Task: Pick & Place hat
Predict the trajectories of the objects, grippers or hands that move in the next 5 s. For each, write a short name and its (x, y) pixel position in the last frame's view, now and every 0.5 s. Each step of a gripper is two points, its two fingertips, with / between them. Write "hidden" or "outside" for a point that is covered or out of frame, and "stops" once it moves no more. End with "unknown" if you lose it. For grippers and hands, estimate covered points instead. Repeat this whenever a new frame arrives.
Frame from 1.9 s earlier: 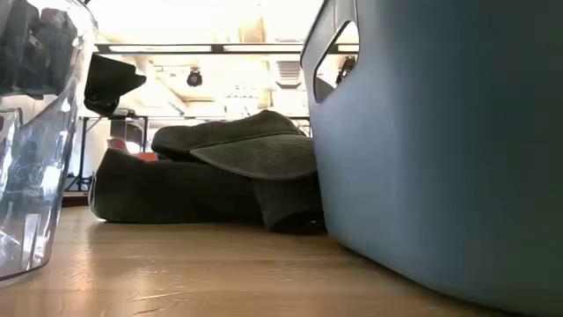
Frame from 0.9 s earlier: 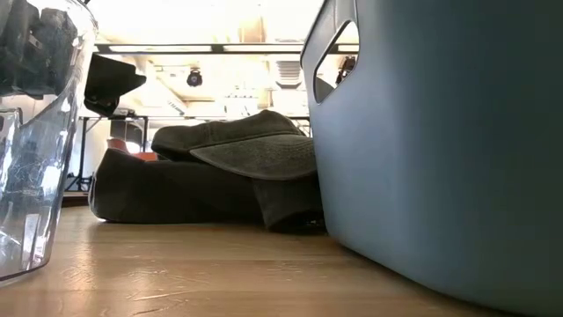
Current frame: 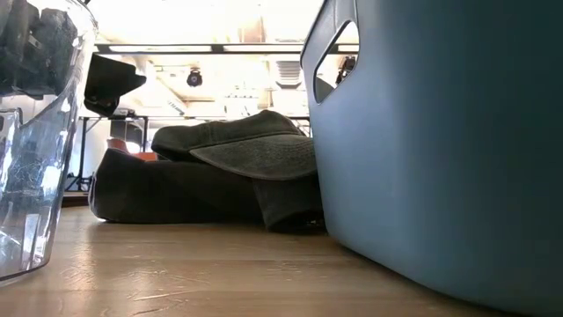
dark green baseball cap: (245, 146) (245, 146) (245, 146) (245, 146) (241, 146) (214, 145) (158, 139) (124, 138) (126, 141) (121, 143) (117, 147)
dark green baseball cap: (330, 192) (330, 192) (330, 192) (330, 192) (327, 192) (304, 191) (246, 186) (208, 184) (209, 191) (206, 193) (218, 177)
dark green baseball cap: (183, 189) (183, 189) (183, 189) (183, 189) (181, 189) (167, 189) (132, 190) (114, 190) stops
blue denim cap: hidden hidden hidden hidden hidden hidden (214, 156) (183, 148) (185, 150) (181, 149) (170, 139)
clear plastic container: (30, 137) (30, 137) (30, 137) (30, 137) (30, 137) (30, 137) (29, 136) (24, 135) (24, 135) (22, 134) (18, 133)
right gripper: outside outside outside outside outside outside (363, 157)/(368, 195) (339, 151)/(344, 187) (342, 158)/(346, 197) (339, 158)/(342, 188) (332, 136)/(335, 147)

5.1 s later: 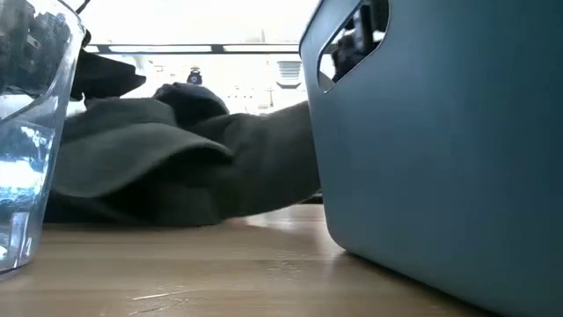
dark green baseball cap: (128, 150) (207, 101) (218, 122) (220, 122) (222, 122) (222, 122) (222, 122) (222, 122) (220, 124) (215, 136) (209, 149)
dark green baseball cap: (236, 167) (327, 55) (359, 72) hidden hidden hidden hidden hidden hidden hidden hidden
dark green baseball cap: (114, 190) (145, 189) (158, 191) (160, 191) (161, 191) (161, 191) (161, 191) (161, 191) (160, 191) (158, 191) (155, 191)
right gripper: (334, 123)/(337, 134) (361, 22)/(364, 31) (405, 26)/(413, 53) outside outside outside outside (388, 96)/(397, 138) (334, 94)/(343, 146) (312, 100)/(323, 152) (289, 105)/(302, 158)

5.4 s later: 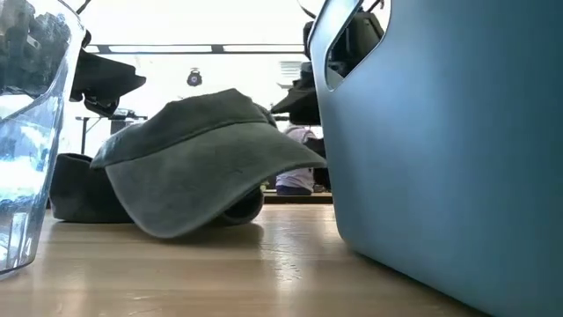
dark green baseball cap: (204, 158) (171, 166) (154, 152) (175, 101) (177, 112) (179, 123) (188, 103) (303, 53) (407, 43) (463, 49) (513, 75)
dark green baseball cap: (153, 191) (144, 191) (135, 191) (142, 193) (139, 193) stops
blue denim cap: (216, 151) (202, 151) (195, 150) (193, 146) (193, 148) (192, 150) (194, 152) (207, 168) (213, 178) stops
blue plastic basket: (487, 141) (487, 141) (487, 141) (487, 141) (487, 141) (487, 141) (487, 141) (529, 125) (556, 114) stops
right gripper: (271, 110)/(286, 163) (239, 119)/(251, 166) (226, 111)/(234, 146) (224, 77)/(227, 89) (224, 75)/(228, 93) (224, 72)/(228, 98) (232, 51)/(236, 76) (339, 5)/(345, 14) outside outside outside

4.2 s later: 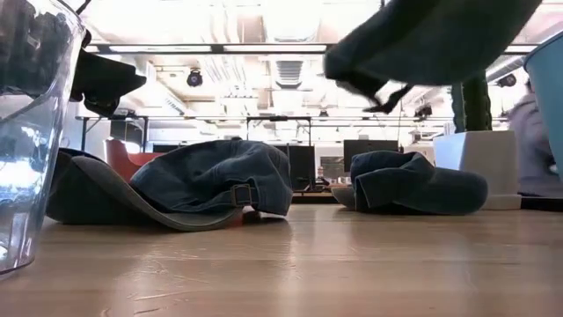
dark green baseball cap: (433, 33) (483, 60) (533, 86) (559, 99) (550, 95) (520, 90) (501, 89) (486, 73) (495, 42) (526, 28) hidden
right gripper: outside outside outside (542, 43)/(550, 47) (532, 40)/(541, 44) (503, 37)/(512, 41) (481, 37)/(490, 41) (467, 24)/(476, 28) (462, 4)/(471, 9) outside outside

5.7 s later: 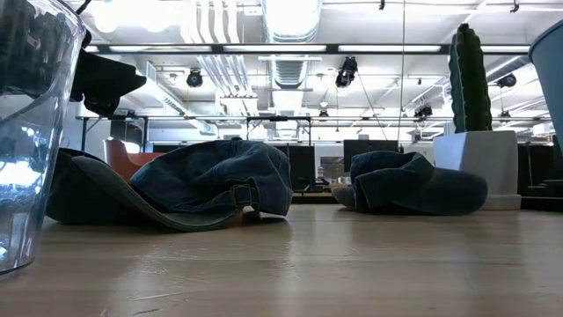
dark green baseball cap: hidden (513, 7) hidden hidden hidden hidden (541, 9) (537, 33) (544, 78) (545, 88) hidden
blue plastic basket: (559, 106) (559, 106) hidden hidden hidden (532, 135) (497, 138) (491, 139) (491, 139) (491, 139) (523, 134)
right gripper: outside outside outside outside outside outside outside outside (390, 30)/(400, 45) (378, 97)/(400, 101) (409, 132)/(431, 128)

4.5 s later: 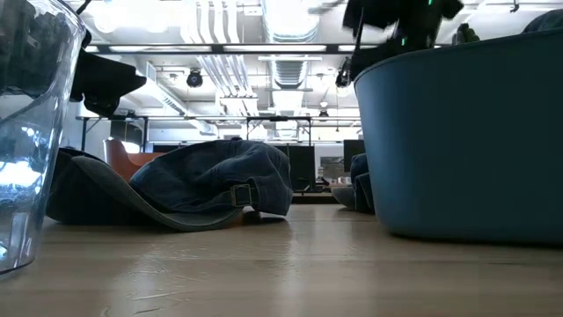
blue plastic basket: (491, 139) (523, 134) stops
right gripper: (378, 97)/(400, 101) (409, 132)/(431, 128) (388, 114)/(400, 117) (353, 118)/(362, 123) (324, 127)/(331, 132) (331, 134)/(337, 138) (332, 164)/(339, 166) (322, 181)/(335, 179) (322, 189)/(337, 185) (338, 197)/(352, 188) (331, 160)/(344, 162)

